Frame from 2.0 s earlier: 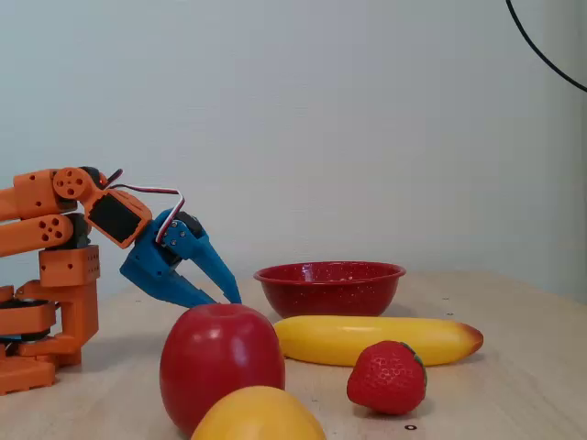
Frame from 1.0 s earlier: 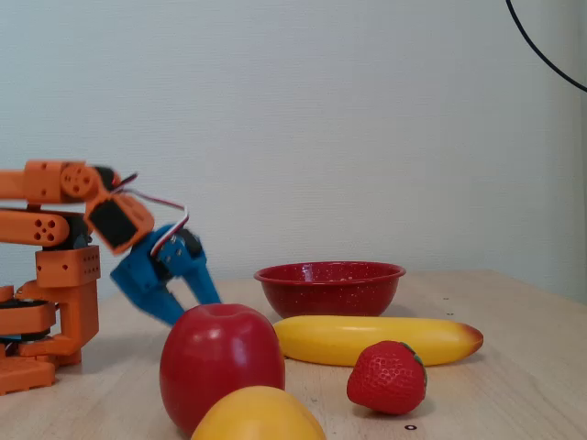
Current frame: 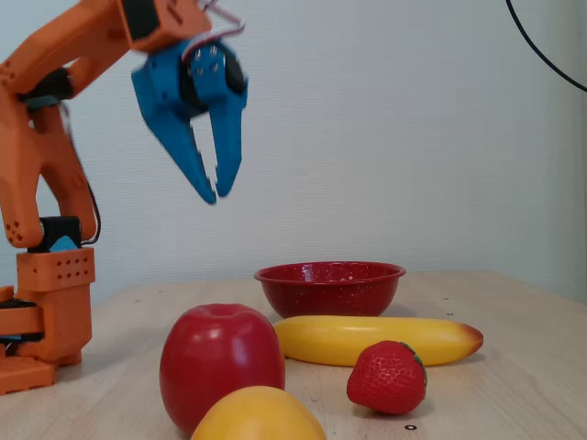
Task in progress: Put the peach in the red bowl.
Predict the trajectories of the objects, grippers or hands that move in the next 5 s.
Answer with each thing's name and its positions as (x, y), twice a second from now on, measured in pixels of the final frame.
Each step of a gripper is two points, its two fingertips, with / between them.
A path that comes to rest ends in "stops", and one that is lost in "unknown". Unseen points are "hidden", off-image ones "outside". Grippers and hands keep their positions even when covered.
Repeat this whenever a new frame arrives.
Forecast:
yellow-orange peach: (259, 423) (259, 423) (259, 423) (259, 423) (259, 423) (259, 423) (261, 423) (264, 424) (266, 424) (259, 423) (240, 389)
blue two-finger gripper: (213, 203)/(223, 196) (209, 247)/(223, 239) (168, 330)/(278, 289) (127, 413)/(334, 338) (136, 436)/(376, 423) (167, 438)/(410, 438) (177, 438)/(418, 437) (183, 438)/(393, 438) (188, 438)/(367, 438) (181, 438)/(357, 438) (166, 415)/(330, 411)

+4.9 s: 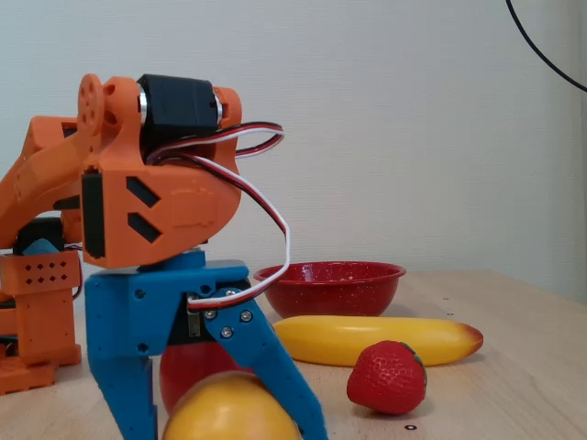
yellow-orange peach: (232, 415) (271, 283) (310, 151) (313, 113) (311, 180) (314, 238) (312, 273) (312, 287) stops
blue two-finger gripper: (154, 438)/(326, 438) (216, 317)/(348, 293) (278, 193)/(371, 145) (294, 153)/(358, 104) (289, 210)/(347, 179) (288, 260)/(353, 236) (286, 286)/(359, 261) (293, 235)/(344, 214) (282, 170)/(300, 158) (251, 200)/(258, 192) (247, 281)/(252, 271)

